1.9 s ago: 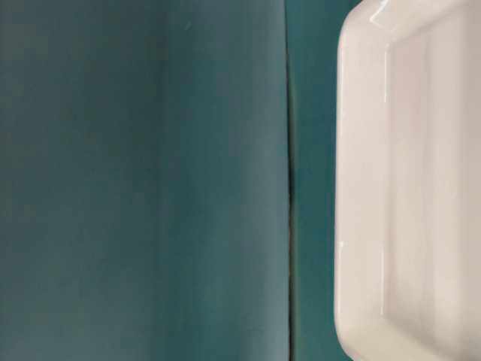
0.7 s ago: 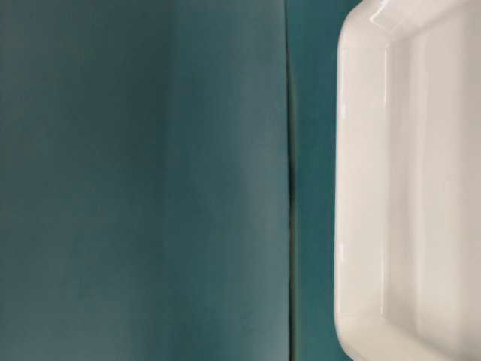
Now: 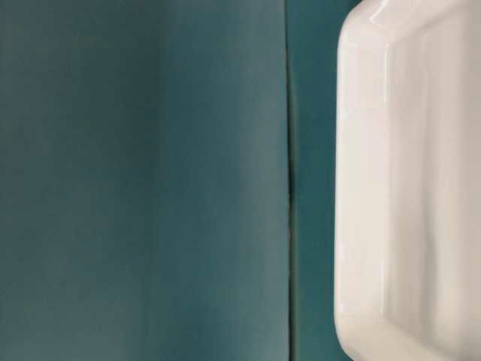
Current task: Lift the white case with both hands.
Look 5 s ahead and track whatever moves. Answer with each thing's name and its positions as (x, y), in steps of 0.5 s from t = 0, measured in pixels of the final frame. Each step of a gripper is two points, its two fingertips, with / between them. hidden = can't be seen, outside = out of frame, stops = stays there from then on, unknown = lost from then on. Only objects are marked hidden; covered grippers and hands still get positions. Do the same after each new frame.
white case: (422, 180) (422, 180) (422, 180) (422, 180) (422, 180) (422, 180) (382, 178) (243, 173) (95, 167) (26, 158) hidden
right gripper: outside outside (341, 32)/(335, 36) (353, 31)/(346, 36) (384, 16)/(376, 21) (409, 4)/(400, 9) (393, 2)/(385, 6) outside outside outside outside
left gripper: outside outside (366, 357)/(354, 348) (380, 359)/(371, 353) outside outside outside outside outside outside outside

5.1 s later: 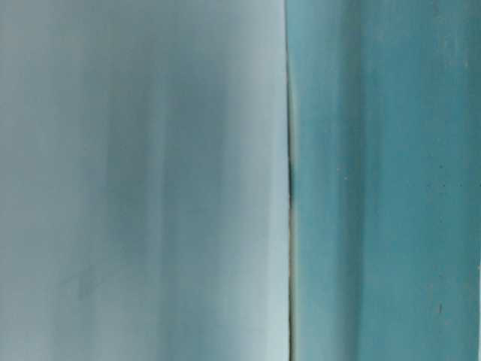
white case: hidden hidden hidden hidden (283, 172) (379, 175) (408, 178) (414, 178) (420, 179) stops
left gripper: outside outside outside outside (249, 359)/(244, 354) (337, 359)/(332, 359) outside outside outside (401, 359)/(394, 356) (373, 359)/(365, 353)

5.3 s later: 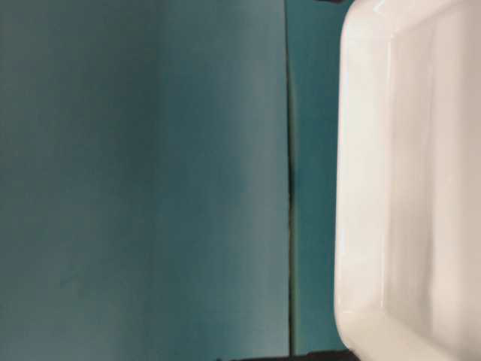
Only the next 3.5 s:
right gripper: (340, 1)/(280, 0) (225, 0)/(160, 0) (142, 5)/(73, 3) (104, 17)/(34, 9) outside outside outside outside

